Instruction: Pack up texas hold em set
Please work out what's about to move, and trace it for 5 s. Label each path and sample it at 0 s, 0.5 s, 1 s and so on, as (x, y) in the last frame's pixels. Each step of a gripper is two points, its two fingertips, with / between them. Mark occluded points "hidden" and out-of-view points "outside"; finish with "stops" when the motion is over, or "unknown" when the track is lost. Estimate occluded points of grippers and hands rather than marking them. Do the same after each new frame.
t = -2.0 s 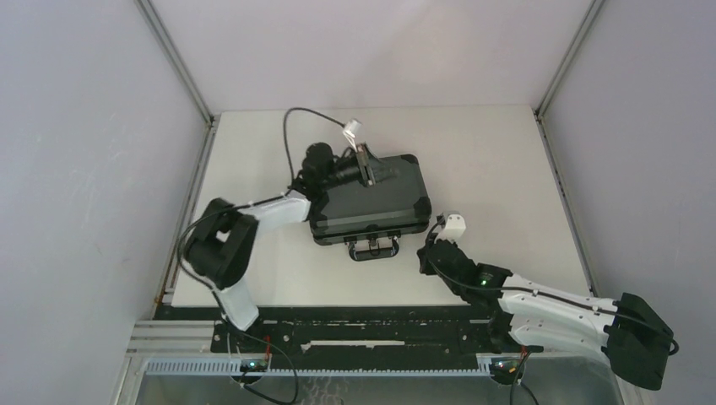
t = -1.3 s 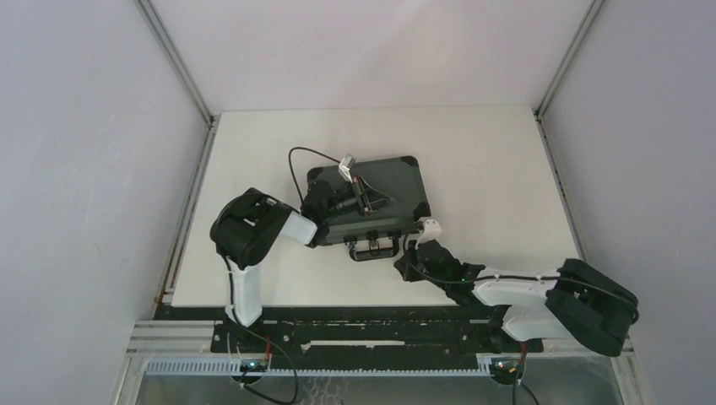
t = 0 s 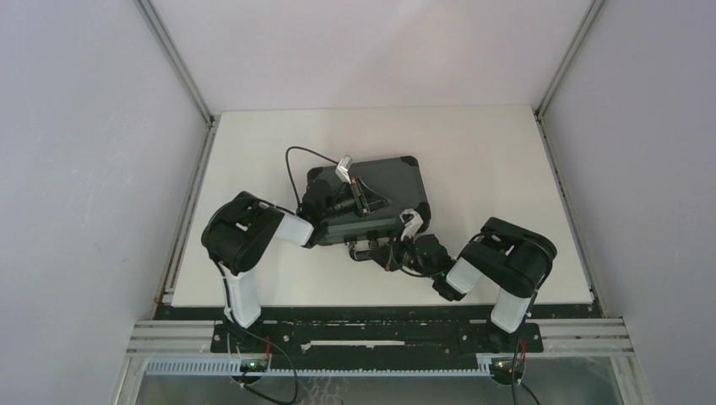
robot's right gripper: (368, 251)/(368, 251) (369, 237)/(369, 237) (372, 226)/(372, 226) (372, 258)/(372, 258) (366, 234)/(366, 234) (376, 243)/(376, 243) (374, 232)/(374, 232) (376, 239)/(376, 239) (378, 264)/(378, 264) (376, 233)/(376, 233) (376, 234)/(376, 234)

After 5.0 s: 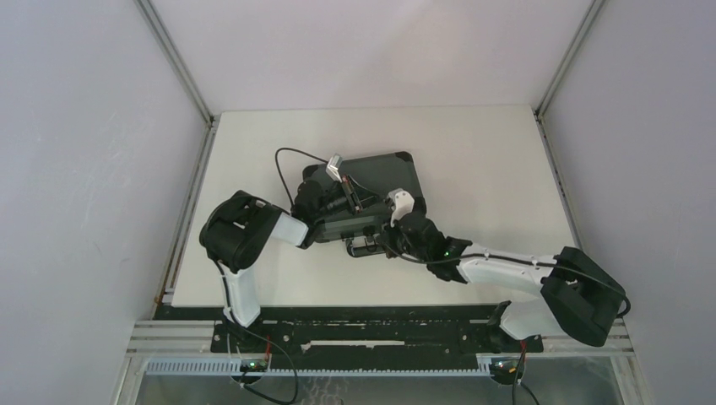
robot's right gripper: (377, 238)/(377, 238) (372, 268)/(372, 268) (378, 261)/(378, 261) (370, 252)/(370, 252) (373, 234)/(373, 234) (374, 222)/(374, 222) (355, 228)/(355, 228) (376, 239)/(376, 239) stops

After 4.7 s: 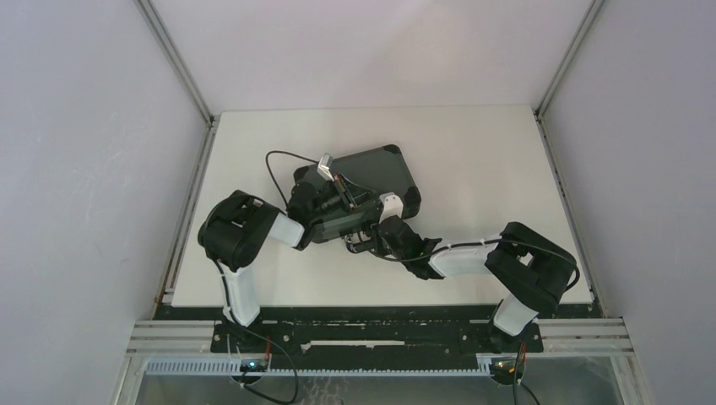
robot's left gripper: (380, 195)/(380, 195) (380, 195)/(380, 195) (380, 195)/(380, 195) (380, 195)/(380, 195) (380, 195)/(380, 195) (379, 195)/(379, 195) (379, 195)/(379, 195) (379, 194)/(379, 194) (378, 194)/(378, 194) (378, 194)/(378, 194) (369, 212)/(380, 208)
robot's right gripper: (373, 236)/(373, 236) (368, 230)/(368, 230) (366, 230)/(366, 230) (366, 235)/(366, 235) (365, 226)/(365, 226) (368, 233)/(368, 233) (367, 223)/(367, 223) (372, 232)/(372, 232) (368, 223)/(368, 223) (365, 234)/(365, 234) (386, 209)/(402, 206)

